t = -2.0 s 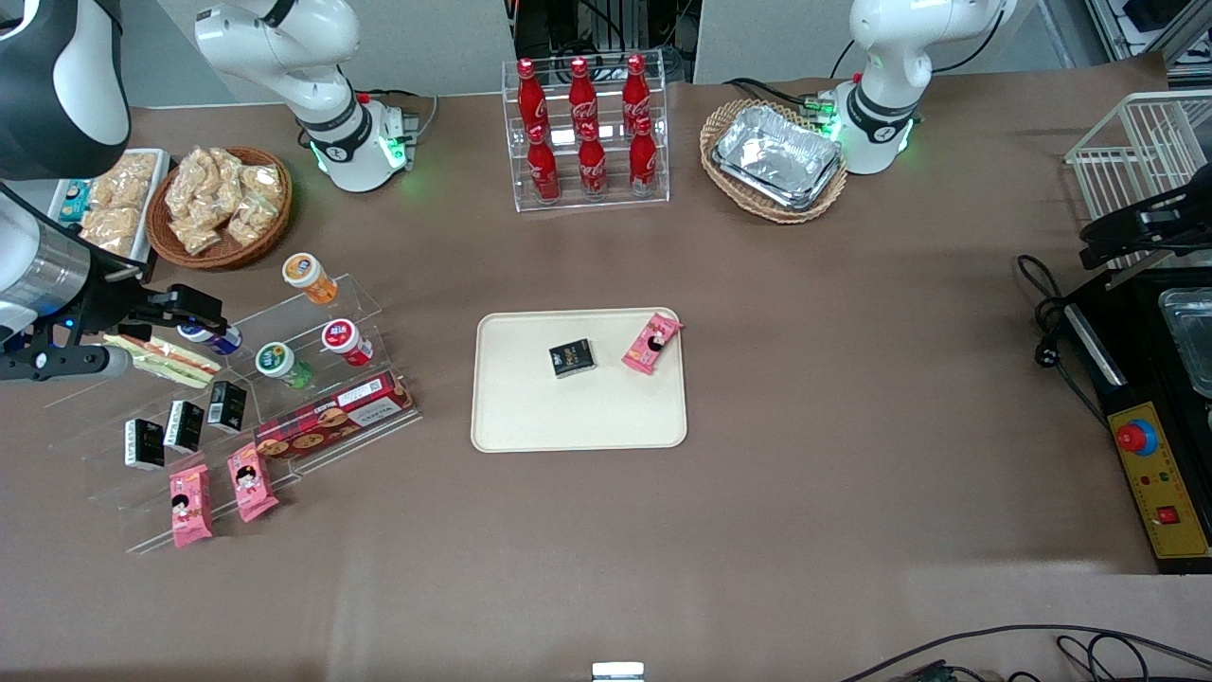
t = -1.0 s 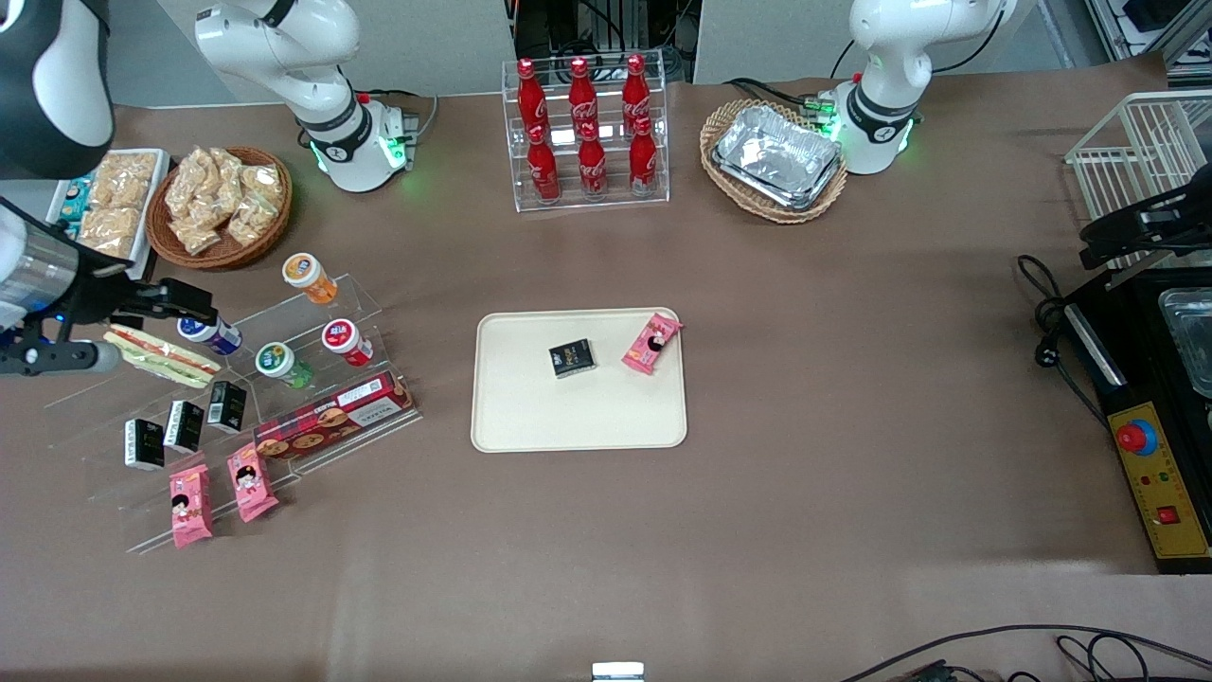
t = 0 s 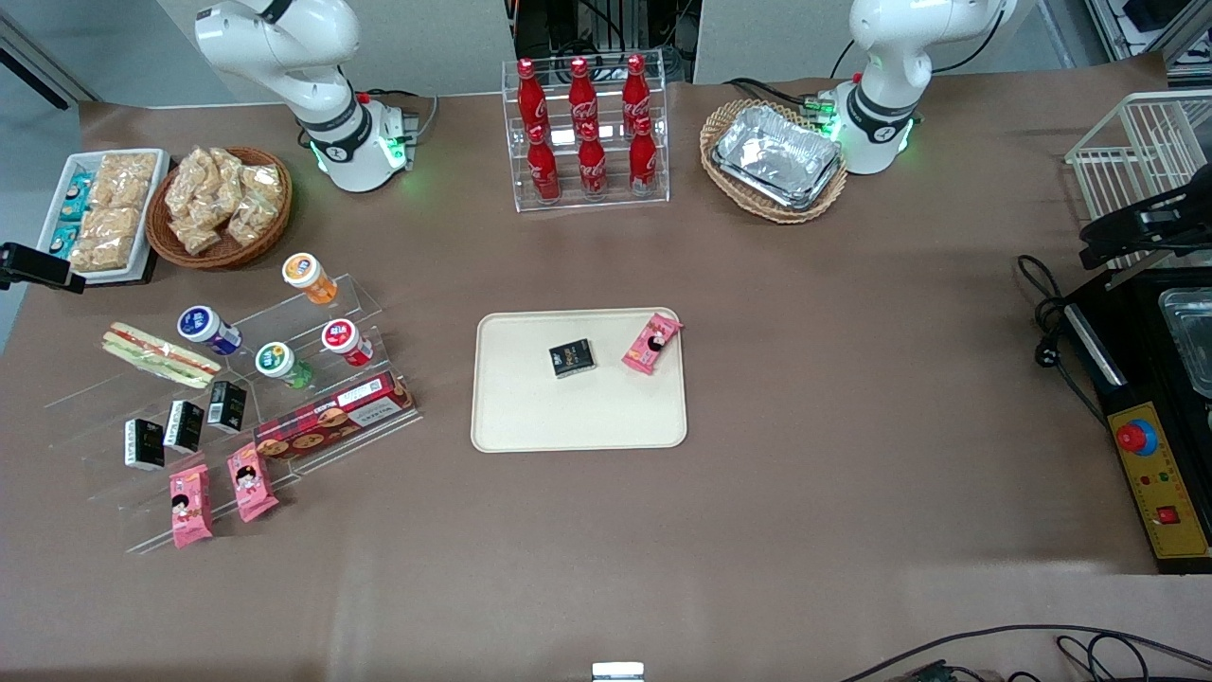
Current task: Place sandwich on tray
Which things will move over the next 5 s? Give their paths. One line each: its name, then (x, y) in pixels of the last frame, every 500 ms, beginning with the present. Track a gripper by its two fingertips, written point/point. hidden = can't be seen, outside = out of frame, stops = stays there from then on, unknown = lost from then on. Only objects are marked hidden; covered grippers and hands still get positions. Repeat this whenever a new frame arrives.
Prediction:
gripper: (16, 283)/(83, 287) (20, 283)/(86, 286) (21, 279)/(85, 290) (26, 281)/(82, 307) (42, 270)/(56, 331) (63, 279)/(58, 344) (97, 293)/(87, 355) (130, 305)/(119, 363) (148, 312)/(136, 368) (154, 319)/(140, 373) (154, 326)/(139, 377)

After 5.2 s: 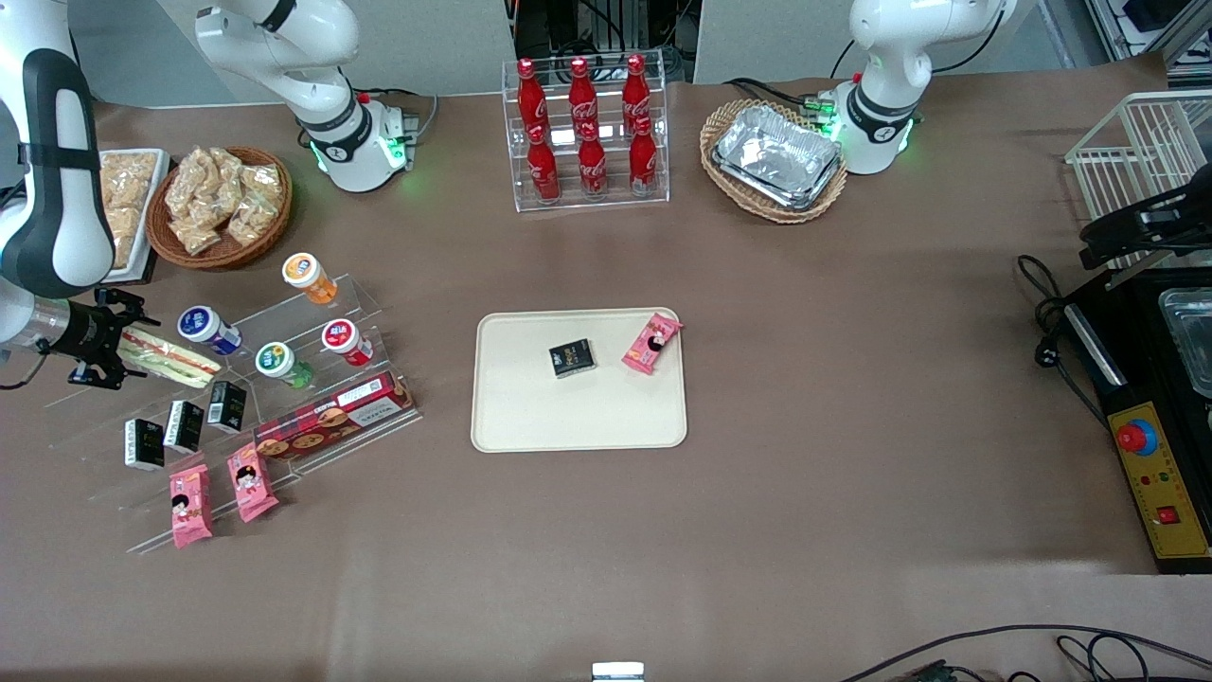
wrapped sandwich: (161, 354) (150, 360) (115, 362) (105, 366) (230, 378) (359, 391) (487, 404) (545, 405) (575, 402) stops
gripper: (153, 328)/(140, 376) (137, 347)/(131, 369) (101, 353)/(97, 370) (84, 358)/(80, 377) (205, 375)/(207, 394) (359, 410)/(362, 428) (469, 406)/(470, 423) (558, 391)/(558, 406) (570, 390)/(571, 404) (557, 392)/(558, 422) (543, 398)/(552, 446)

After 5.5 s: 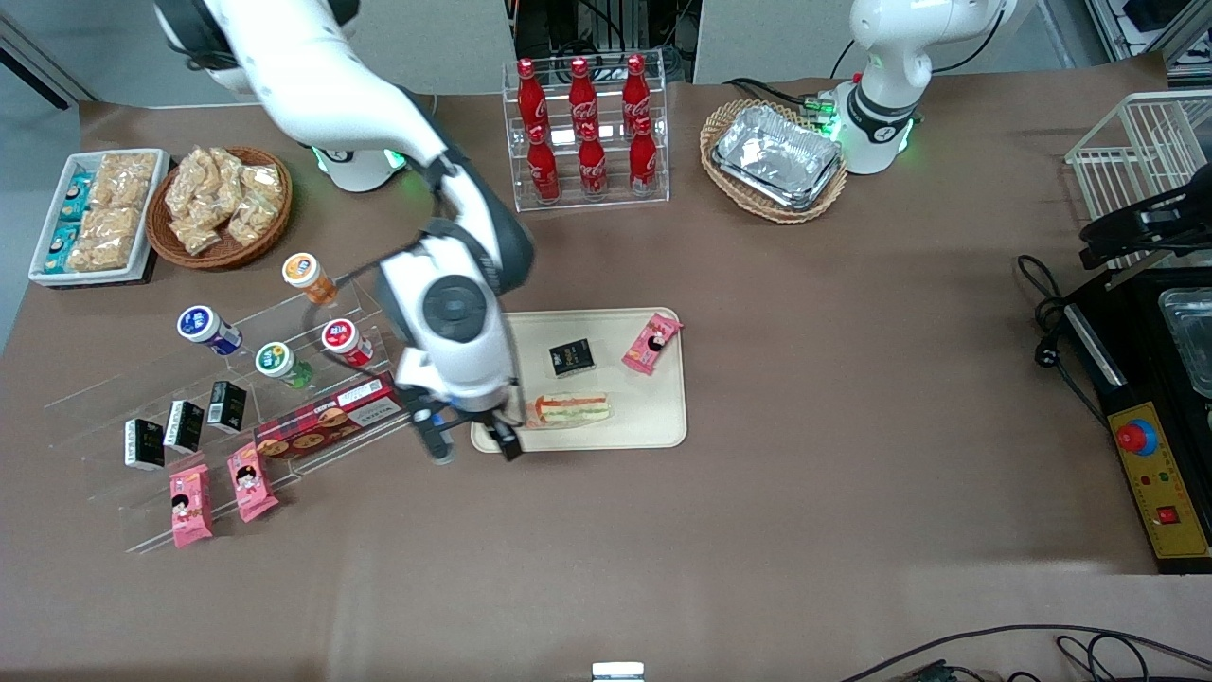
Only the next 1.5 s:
gripper: (483, 404)/(511, 450) (348, 389)/(397, 425) (237, 363)/(297, 387) (117, 326)/(182, 341)

